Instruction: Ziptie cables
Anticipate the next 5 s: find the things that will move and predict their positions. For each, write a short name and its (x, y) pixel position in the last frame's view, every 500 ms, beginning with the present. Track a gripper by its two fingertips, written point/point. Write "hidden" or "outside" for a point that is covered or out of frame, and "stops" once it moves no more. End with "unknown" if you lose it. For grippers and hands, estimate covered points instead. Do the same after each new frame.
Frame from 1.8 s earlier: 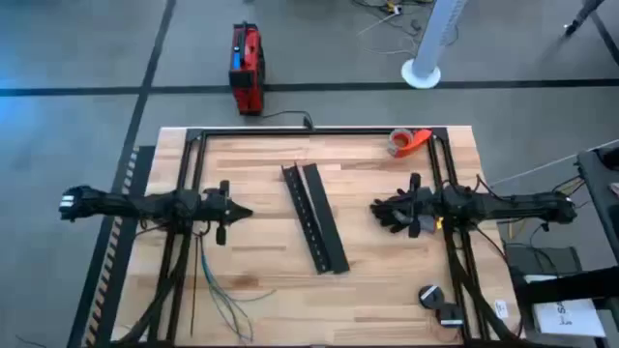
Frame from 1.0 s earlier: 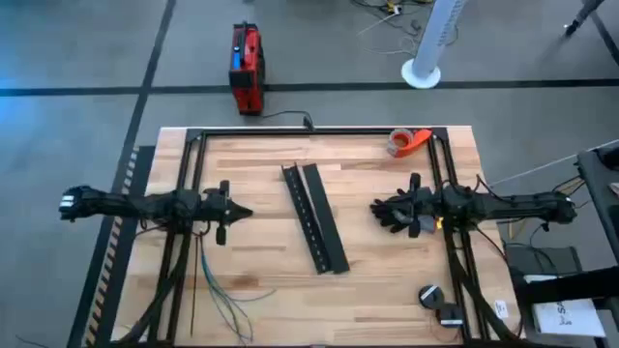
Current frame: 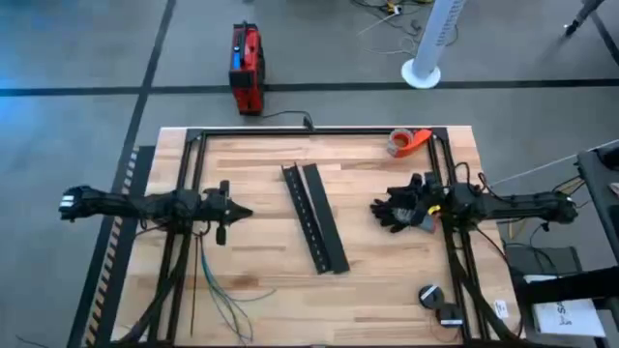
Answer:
left gripper: (253, 212)/(253, 214) (253, 207)/(253, 209) (253, 204)/(253, 206) (255, 209)/(255, 211) (254, 221)/(254, 223) (252, 221)/(252, 224) (236, 248)/(234, 251) (232, 253)/(226, 258) (228, 258)/(218, 264) (224, 263)/(211, 271) (222, 271)/(209, 278)
right gripper: (387, 189)/(387, 192) (387, 192)/(387, 194) (387, 196)/(387, 199) (374, 208)/(374, 211) (347, 232)/(347, 235) (335, 241)/(337, 246) (334, 236)/(334, 251) (328, 239)/(328, 254) (322, 242)/(322, 257) stops

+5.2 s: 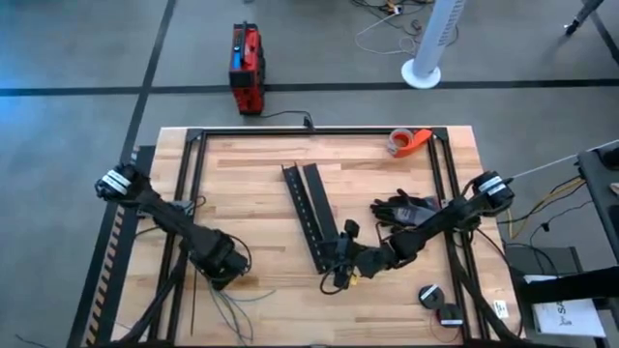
bundle of coloured cables: (222, 295) (229, 295) (266, 282) (292, 272) (292, 272) (292, 272) (292, 271) (295, 270) (298, 266) (304, 264) (312, 267)
black slotted cable duct: (307, 219) (307, 219) (307, 219) (307, 219) (313, 214) (324, 205) (326, 203) stops
flat black duct cover: (326, 218) (326, 218) (326, 218) (326, 218) (333, 214) (347, 205) (352, 200) stops
left gripper: (221, 274)/(208, 280) (221, 276)/(219, 277) (265, 258)/(263, 264) (286, 238)/(282, 252) (271, 225)/(263, 242) (272, 214)/(266, 230) (278, 223)/(274, 237) (274, 227)/(270, 241) (271, 227)/(267, 241) (261, 231)/(255, 244) (238, 241)/(228, 253)
right gripper: (318, 243)/(317, 258) (318, 243)/(317, 258) (314, 241)/(311, 256) (309, 239)/(307, 254) (308, 241)/(308, 257) (308, 236)/(307, 254) (299, 231)/(298, 247) (300, 232)/(301, 241) (308, 229)/(308, 232) (315, 225)/(315, 229) (323, 229)/(323, 232)

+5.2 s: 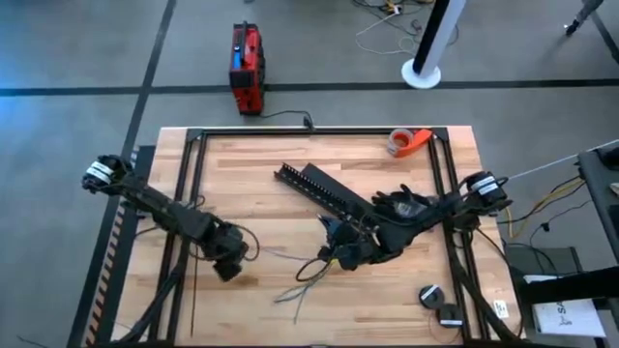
bundle of coloured cables: (315, 268) (315, 268) (315, 268) (315, 268) (315, 268) (313, 269) (307, 267) (300, 255) (308, 252) stops
black zip tie: (194, 286) (194, 286) (194, 286) (219, 275) (252, 261) (280, 250) stops
left gripper: (228, 246)/(217, 257) (209, 255)/(196, 263) (200, 260)/(194, 263) (231, 257)/(229, 259) (265, 244)/(263, 250) (282, 225)/(281, 236) (281, 219)/(281, 227) (291, 230)/(289, 238) (303, 233)/(300, 242) (299, 231)/(297, 245) (296, 230)/(294, 246)
right gripper: (327, 231)/(326, 234) (328, 231)/(327, 234) (328, 231)/(327, 234) (327, 230)/(326, 233) (323, 234)/(322, 237) (310, 241)/(310, 243) (287, 240)/(287, 243) (287, 229)/(287, 233) (283, 225)/(283, 229) (281, 230)/(281, 233) (279, 233)/(279, 236)

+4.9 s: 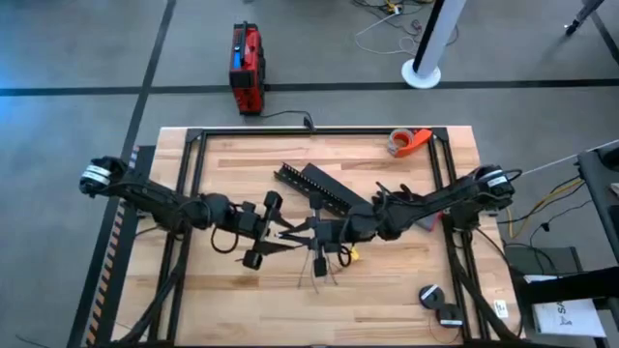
bundle of coloured cables: (309, 252) (309, 252) (292, 244) (290, 248) stops
left gripper: (296, 229)/(294, 248) (294, 233)/(293, 237) (279, 218)/(279, 221) (273, 227)/(273, 229) (269, 233)/(268, 236) stops
right gripper: (279, 233)/(279, 236) (280, 231)/(280, 235) (290, 216)/(290, 229) (307, 226)/(308, 239) (320, 235)/(322, 246) (322, 233)/(323, 246) (323, 234)/(324, 244) (324, 238)/(324, 242) (323, 236)/(323, 239) (321, 231)/(321, 234) (322, 231)/(322, 234)

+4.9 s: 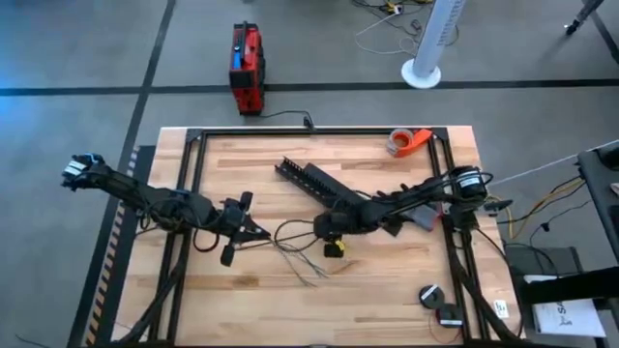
black zip tie: (279, 241) (279, 241) (281, 241) (284, 239) (296, 247) (327, 218) (337, 201) (339, 200) (345, 198) (351, 196) (351, 201)
right gripper: (322, 231)/(322, 234) (322, 231)/(322, 234) (325, 230)/(325, 233) (327, 228)/(326, 231) (324, 225)/(323, 228) (326, 200)/(325, 203) (343, 196)/(343, 199) (349, 195)/(349, 198) (353, 195)/(353, 197) (354, 194)/(354, 197) (351, 200)/(351, 203)

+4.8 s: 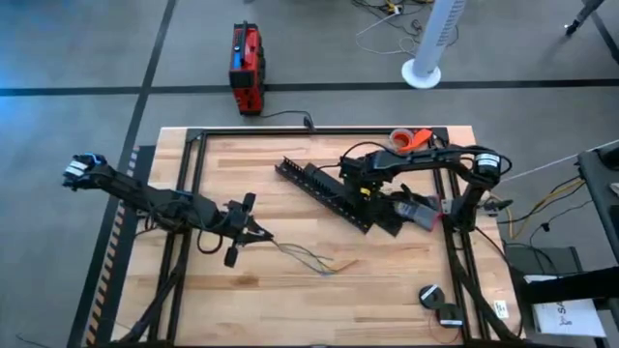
black zip tie: (356, 195) (344, 210) (333, 224) (326, 232) (327, 231) (326, 230) (325, 229) (331, 229) (347, 231) (364, 233) (320, 243)
right gripper: (355, 194)/(355, 197) (344, 209)/(345, 212) (333, 223)/(334, 226) (330, 233)/(331, 236) (338, 234)/(339, 237) (346, 236)/(347, 239) (354, 238)/(355, 241) (359, 237)/(360, 240) (359, 234)/(360, 237) (359, 231)/(360, 234) (335, 234)/(336, 237)

